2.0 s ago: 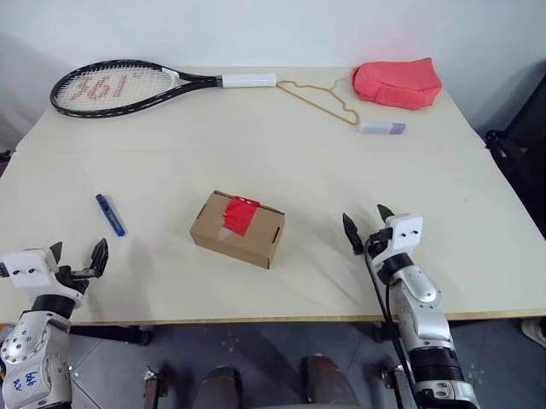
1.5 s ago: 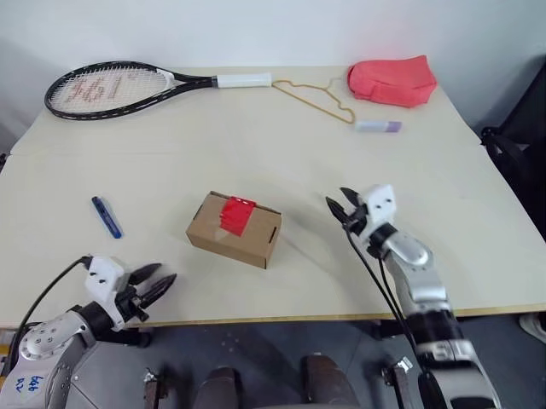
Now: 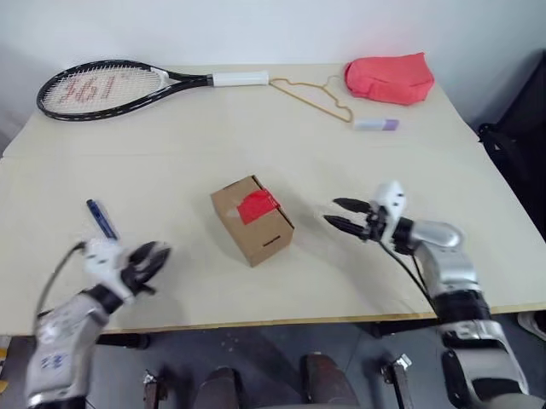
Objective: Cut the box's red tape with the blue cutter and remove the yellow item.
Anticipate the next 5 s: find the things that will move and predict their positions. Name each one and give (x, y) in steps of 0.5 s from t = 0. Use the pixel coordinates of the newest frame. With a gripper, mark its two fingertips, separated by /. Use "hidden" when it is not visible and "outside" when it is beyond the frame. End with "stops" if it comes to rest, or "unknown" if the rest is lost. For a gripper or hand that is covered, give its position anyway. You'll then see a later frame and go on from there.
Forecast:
cardboard box with red tape: (253, 220) (270, 220) (268, 221) (271, 221) (274, 221) (276, 221) (276, 221) (285, 220) stops
blue cutter: (102, 221) (124, 210) (119, 213) hidden hidden hidden (254, 296) (278, 286) (278, 286) (278, 285) (282, 277)
left gripper: (156, 242)/(170, 248) (0, 297)/(42, 291) (76, 215)/(116, 211) (117, 216)/(147, 212) (156, 250)/(173, 251) (194, 283)/(200, 289) (247, 292)/(246, 299) (271, 282)/(270, 289) (271, 282)/(270, 289) (271, 280)/(270, 287) (274, 272)/(273, 280)
right gripper: (323, 216)/(333, 200) (313, 263)/(325, 218) (314, 256)/(326, 210) (309, 254)/(324, 208) (315, 273)/(326, 224) (321, 292)/(329, 241) (338, 318)/(340, 291) (311, 287)/(311, 284) (302, 287)/(302, 284) (300, 285)/(304, 276) (309, 281)/(321, 267)

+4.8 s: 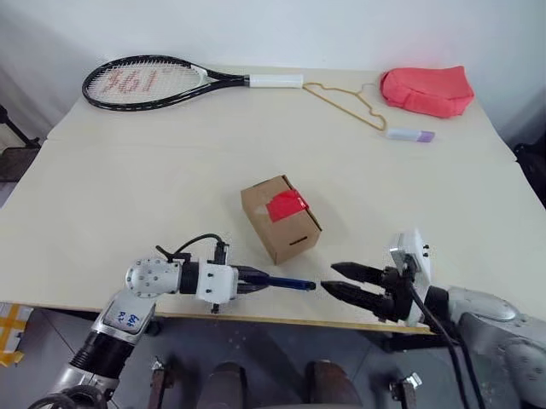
blue cutter: (278, 282) (288, 270) (288, 271) (287, 272) (334, 223) (324, 153) (311, 170) (312, 171) (312, 176) stops
left gripper: (270, 277)/(270, 285) (279, 264)/(277, 273) (278, 259)/(278, 273) (277, 254)/(279, 274) (246, 218)/(247, 229) (264, 189)/(265, 192) (266, 192)/(266, 194) (266, 193)/(266, 196) (265, 195)/(265, 197) stops
right gripper: (321, 284)/(331, 266) (291, 276)/(307, 269) (294, 276)/(304, 270) (297, 275)/(302, 272) (350, 227)/(354, 222) (330, 155)/(334, 150) (316, 172)/(320, 167) (318, 174)/(322, 169) (319, 178)/(322, 173) stops

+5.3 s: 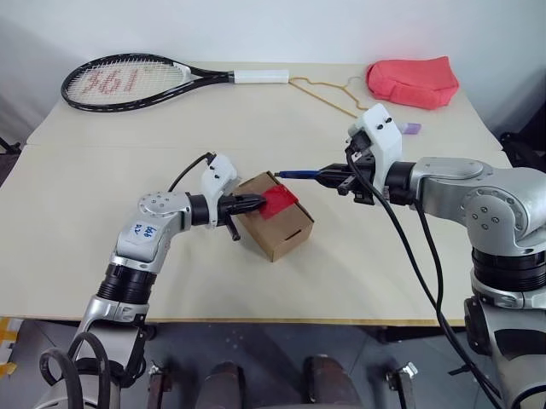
cardboard box with red tape: (272, 216) (272, 216) (274, 217) (277, 217) (279, 219) (276, 223) (280, 227) stops
blue cutter: (309, 175) (309, 182) (310, 181) (312, 179) (317, 179) (312, 182) (316, 200) (319, 208) (323, 217) (320, 221) (315, 218)
left gripper: (266, 199)/(266, 202) (266, 199)/(266, 202) (268, 200)/(268, 203) (269, 201)/(270, 203) (274, 201)/(275, 204) (271, 205)/(272, 208) (276, 209)/(276, 211) stops
right gripper: (314, 177)/(317, 172) (315, 185)/(318, 180) (316, 183)/(319, 177) (318, 180)/(319, 174) (322, 179)/(323, 174) (317, 181)/(317, 176) (326, 207)/(328, 201) (331, 220)/(334, 213) (338, 235)/(341, 228) (334, 242)/(337, 235) (328, 239)/(331, 233)

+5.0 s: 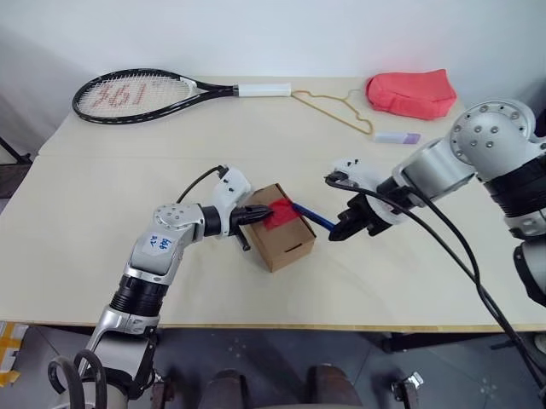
cardboard box with red tape: (276, 228) (278, 228) (278, 228) (278, 228) (280, 227) (288, 223) stops
blue cutter: (315, 218) (324, 226) (331, 231) (337, 234) (337, 228) (319, 212) (312, 203) (313, 196) (313, 193) (311, 191) (315, 186)
left gripper: (272, 210)/(273, 212) (273, 210)/(274, 212) (274, 210)/(275, 213) (274, 210)/(275, 213) (277, 205)/(278, 212) (299, 178)/(296, 207) (308, 183)/(302, 209) (305, 187)/(303, 200) (303, 189)/(303, 197) (301, 187)/(301, 196) (290, 177)/(291, 190)
right gripper: (328, 239)/(331, 233) (340, 248)/(344, 241) (349, 255)/(352, 248) (357, 258)/(359, 251) (358, 253)/(361, 246) (337, 242)/(342, 235) (323, 231)/(329, 224) (313, 217)/(321, 210) (309, 196)/(315, 193) (311, 190)/(315, 188) (322, 184)/(325, 182)

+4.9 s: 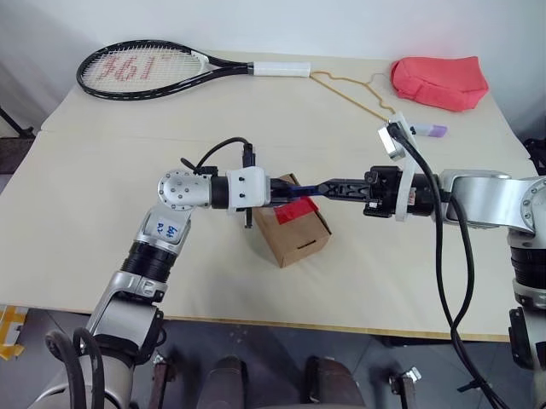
blue cutter: (311, 191) (331, 165) (331, 158) (329, 160) (327, 162) (321, 171) (321, 175) (322, 183) (320, 184) (335, 199) (365, 201)
left gripper: (301, 187)/(300, 198) (246, 140)/(256, 160) (250, 160)/(256, 172) (264, 180)/(267, 188) (278, 200)/(278, 204) (279, 200)/(279, 204) (279, 201)/(279, 204) (278, 201)/(278, 204) (280, 199)/(280, 203) (287, 200)/(287, 204) (260, 206)/(260, 209)
right gripper: (317, 189)/(321, 187) (341, 163)/(344, 160) (340, 156)/(343, 152) (336, 159)/(340, 155) (333, 162)/(336, 158) (328, 171)/(331, 167) (327, 175)/(330, 170) (328, 183)/(331, 178) (323, 181)/(326, 176) (341, 199)/(344, 194) (371, 205)/(376, 199)

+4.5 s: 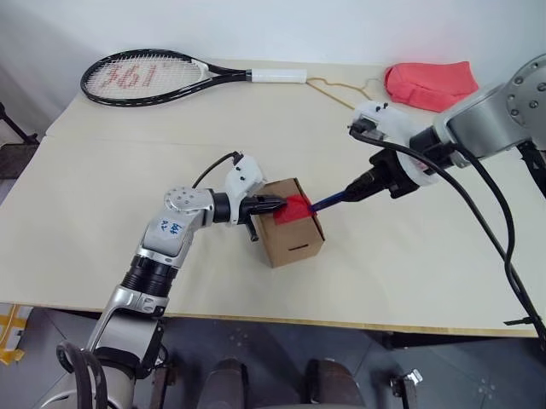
cardboard box with red tape: (287, 222) (286, 222) (286, 221) (288, 221) (281, 223) (272, 229) (267, 237) (264, 242) (268, 241) stops
blue cutter: (335, 199) (365, 201) (394, 203) (414, 215) (411, 217) (407, 217) (405, 217) (404, 216) (399, 216) (398, 216) (394, 217)
left gripper: (287, 200)/(287, 204) (260, 206)/(260, 209) (234, 211)/(234, 214) (215, 230)/(216, 233) (233, 230)/(233, 233) (244, 234)/(244, 237) (240, 231)/(240, 234) (258, 220)/(258, 222) (258, 219)/(258, 222) (258, 222)/(258, 224) (256, 223)/(256, 225)
right gripper: (341, 199)/(344, 194) (371, 205)/(376, 199) (400, 210)/(407, 203) (424, 228)/(438, 216) (356, 233)/(364, 225) (299, 241)/(302, 237) (300, 236)/(309, 226) (285, 229)/(305, 216) (307, 241)/(328, 224) (307, 249)/(327, 233) (293, 239)/(296, 237)

